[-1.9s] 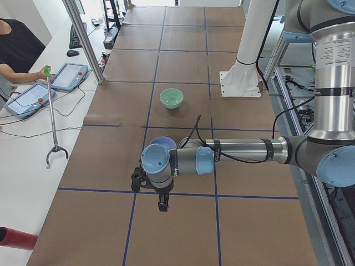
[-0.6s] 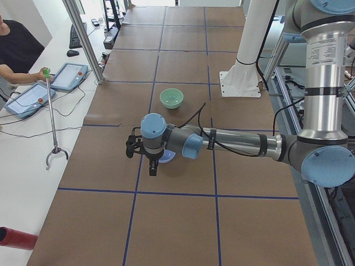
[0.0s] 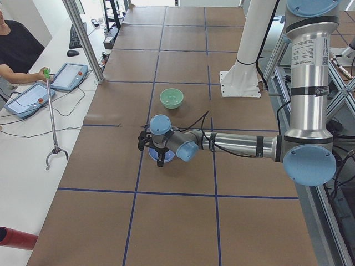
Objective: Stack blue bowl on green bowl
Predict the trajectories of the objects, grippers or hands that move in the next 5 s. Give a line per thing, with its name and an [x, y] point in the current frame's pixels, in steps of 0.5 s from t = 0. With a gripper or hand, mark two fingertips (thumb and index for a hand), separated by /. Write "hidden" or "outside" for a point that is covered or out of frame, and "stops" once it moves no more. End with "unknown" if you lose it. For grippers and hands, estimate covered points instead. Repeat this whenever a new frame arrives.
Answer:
blue bowl: [163, 150] [163, 150] [163, 150] [163, 147] [165, 136] [167, 125] [170, 107] [173, 94] [174, 90] [174, 90] [174, 93]
human hand on the left: [46, 68]/[49, 74] [42, 64]/[45, 68] [37, 59]/[40, 63] [34, 57]/[37, 59] [36, 61]/[40, 62] [38, 65]/[44, 64] [39, 66]/[44, 65] [37, 64]/[43, 65] stops
human hand on the right: outside outside outside [32, 56]/[35, 60] [27, 65]/[30, 68] [22, 74]/[25, 77] [22, 74]/[25, 77] [26, 67]/[29, 70] [29, 63]/[32, 66] [34, 57]/[38, 58] [44, 47]/[49, 42]
robot's left gripper: [162, 163]/[164, 147] [161, 171]/[164, 156] [163, 170]/[166, 156] [165, 163]/[165, 160] [165, 155]/[166, 154] [165, 137]/[166, 136] [169, 120]/[169, 119] [178, 102]/[178, 101] [177, 97]/[177, 96] [177, 98]/[177, 98] [176, 101]/[176, 100]

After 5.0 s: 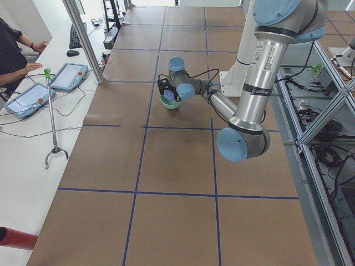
human hand on the left: [37, 63]/[43, 65] [37, 63]/[43, 65] [36, 63]/[42, 65] [36, 63]/[42, 65] [36, 63]/[42, 66] [34, 61]/[40, 74] [39, 64]/[45, 75] [45, 67]/[51, 76] stops
human hand on the right: [44, 47]/[49, 43] [51, 41]/[58, 37] [52, 40]/[59, 37] [51, 41]/[58, 37] [47, 45]/[53, 42] [41, 53]/[44, 54] outside outside outside outside outside
robot's left gripper: [177, 101]/[176, 100] [176, 102]/[175, 101] [173, 102]/[173, 102] [173, 106]/[172, 99] [168, 105]/[168, 93] [148, 113]/[153, 101] [129, 136]/[137, 123] [138, 174]/[145, 156] [150, 188]/[155, 168] [151, 197]/[156, 177] [155, 200]/[158, 180]

